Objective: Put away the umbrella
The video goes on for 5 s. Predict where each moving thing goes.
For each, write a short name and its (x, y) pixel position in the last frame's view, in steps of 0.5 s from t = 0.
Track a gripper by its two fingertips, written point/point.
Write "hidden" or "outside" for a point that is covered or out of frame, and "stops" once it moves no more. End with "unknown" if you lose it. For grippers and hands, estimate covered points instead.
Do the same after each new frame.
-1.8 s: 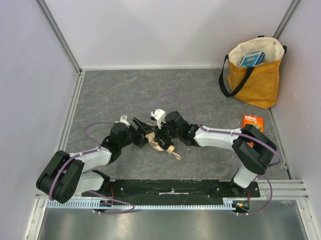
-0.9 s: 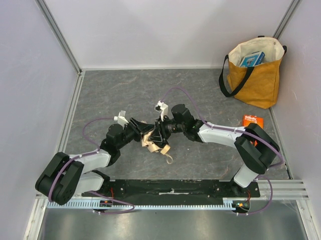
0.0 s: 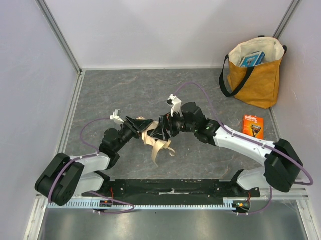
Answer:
beige and black folding umbrella: (153, 134) (152, 132) (152, 132) (151, 131) (152, 132) (153, 136) (150, 129) (146, 120) (145, 118) (145, 111) (146, 111)
robot's left gripper: (152, 123)/(153, 120) (151, 120)/(152, 118) (151, 123)/(152, 120) (151, 122)/(152, 119) (151, 121)/(152, 119) (154, 125)/(155, 124) (146, 113)/(146, 112) (141, 109)/(140, 106) (140, 107)/(139, 104) (140, 101)/(137, 98) (142, 104)/(138, 100)
robot's right gripper: (152, 135)/(162, 129) (155, 138)/(167, 128) (150, 141)/(155, 135) (153, 139)/(157, 134) (155, 136)/(155, 136) (160, 136)/(160, 135) (160, 142)/(170, 136) (151, 145)/(157, 136) (150, 136)/(150, 135) (130, 139)/(130, 139) (146, 132)/(146, 132)

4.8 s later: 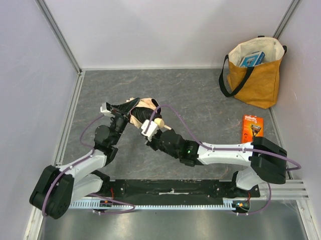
beige and black folding umbrella: (145, 112) (147, 108) (150, 105) (153, 104) (153, 105) (152, 107) (153, 111) (156, 115) (158, 120) (160, 133) (159, 140)
robot's left gripper: (143, 101)/(139, 98) (142, 102)/(138, 98) (149, 91)/(146, 88) (152, 90)/(149, 88) (151, 90)/(149, 89) (150, 93)/(147, 91) (151, 96)/(148, 94) (160, 108)/(155, 105) (158, 112)/(156, 107) (159, 128)/(161, 122) (159, 138)/(161, 132)
robot's right gripper: (144, 135)/(144, 135) (147, 137)/(152, 131) (162, 149)/(174, 145) (163, 133)/(165, 146) (148, 133)/(148, 145) (145, 130)/(144, 139) (144, 129)/(144, 129) (150, 102)/(150, 102) (152, 95)/(152, 95) (157, 115)/(157, 115) (160, 127)/(160, 127)

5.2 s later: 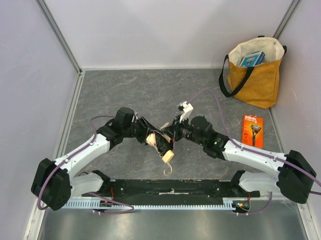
beige and black folding umbrella: (159, 142) (157, 145) (157, 149) (151, 156) (151, 144) (151, 144) (151, 142) (151, 142) (151, 143) (152, 142) (154, 139)
robot's left gripper: (159, 139)/(162, 134) (158, 138)/(159, 134) (157, 145)/(160, 139) (149, 148)/(151, 144) (151, 131)/(153, 128) (150, 133)/(152, 130) (152, 127)/(154, 125) (153, 126)/(154, 124) (150, 129)/(152, 126) (150, 130)/(153, 124) (150, 129)/(150, 127)
robot's right gripper: (161, 129)/(161, 129) (159, 129)/(159, 129) (154, 140)/(154, 140) (153, 127)/(159, 123) (143, 147)/(152, 135) (140, 147)/(149, 136) (149, 141)/(161, 130) (143, 146)/(153, 137) (144, 144)/(151, 138) (145, 147)/(151, 141) (153, 140)/(158, 135)

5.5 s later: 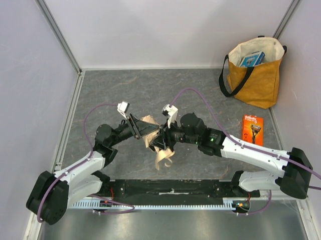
beige and black folding umbrella: (156, 137) (155, 134) (152, 125) (149, 117) (149, 113) (150, 112) (152, 112) (152, 111) (150, 114) (153, 123) (153, 129)
robot's left gripper: (160, 127)/(159, 126) (159, 126)/(159, 126) (153, 114)/(153, 114) (146, 104)/(144, 102) (147, 102)/(144, 99) (148, 101)/(145, 98) (149, 102)/(145, 99) (152, 101)/(149, 98) (152, 103)/(148, 100) (157, 118)/(155, 114) (150, 125)/(152, 121)
robot's right gripper: (151, 143)/(155, 138) (150, 141)/(154, 137) (156, 136)/(167, 128) (158, 143)/(168, 132) (151, 139)/(152, 138) (130, 138)/(130, 138) (125, 138)/(125, 138) (149, 139)/(149, 139) (154, 125)/(154, 125) (160, 118)/(160, 118) (166, 122)/(166, 122)

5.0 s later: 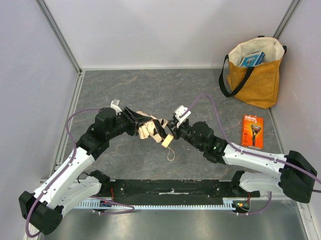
beige and black folding umbrella: (153, 128) (149, 133) (144, 123) (144, 127) (141, 125) (142, 119) (143, 111) (142, 104) (143, 100) (146, 101) (145, 99)
robot's left gripper: (150, 124)/(152, 120) (149, 128)/(151, 125) (138, 114)/(139, 113) (138, 114)/(140, 114) (135, 115)/(137, 116) (136, 110)/(135, 108) (139, 106)/(135, 102) (134, 95)/(130, 93) (141, 90)/(138, 89) stops
robot's right gripper: (166, 120)/(166, 120) (165, 127)/(165, 127) (163, 153)/(163, 153) (148, 132)/(148, 132) (120, 122)/(120, 122) (131, 148)/(131, 148) (128, 140)/(129, 138) (148, 153)/(162, 144) (157, 132)/(161, 145) (146, 115)/(145, 128) (144, 115)/(142, 128)

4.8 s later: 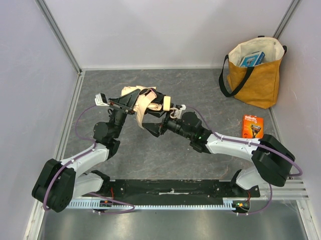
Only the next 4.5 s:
beige and black folding umbrella: (145, 101) (145, 96) (144, 94) (144, 95) (145, 100) (150, 113) (151, 123) (149, 128) (150, 139) (149, 147)
robot's left gripper: (141, 90)/(139, 89) (142, 85)/(140, 84) (141, 84)/(138, 82) (141, 86)/(138, 85) (143, 88)/(139, 86) (149, 108)/(147, 104) (149, 117)/(148, 113) (147, 122)/(146, 118) (149, 134)/(150, 129) (148, 140)/(150, 135)
robot's right gripper: (143, 110)/(142, 124) (141, 121)/(140, 133) (137, 116)/(135, 127) (136, 115)/(136, 117) (142, 99)/(142, 99) (149, 96)/(149, 96) (154, 103)/(154, 103) (153, 109)/(153, 109) (148, 127)/(148, 127) (150, 140)/(150, 140)

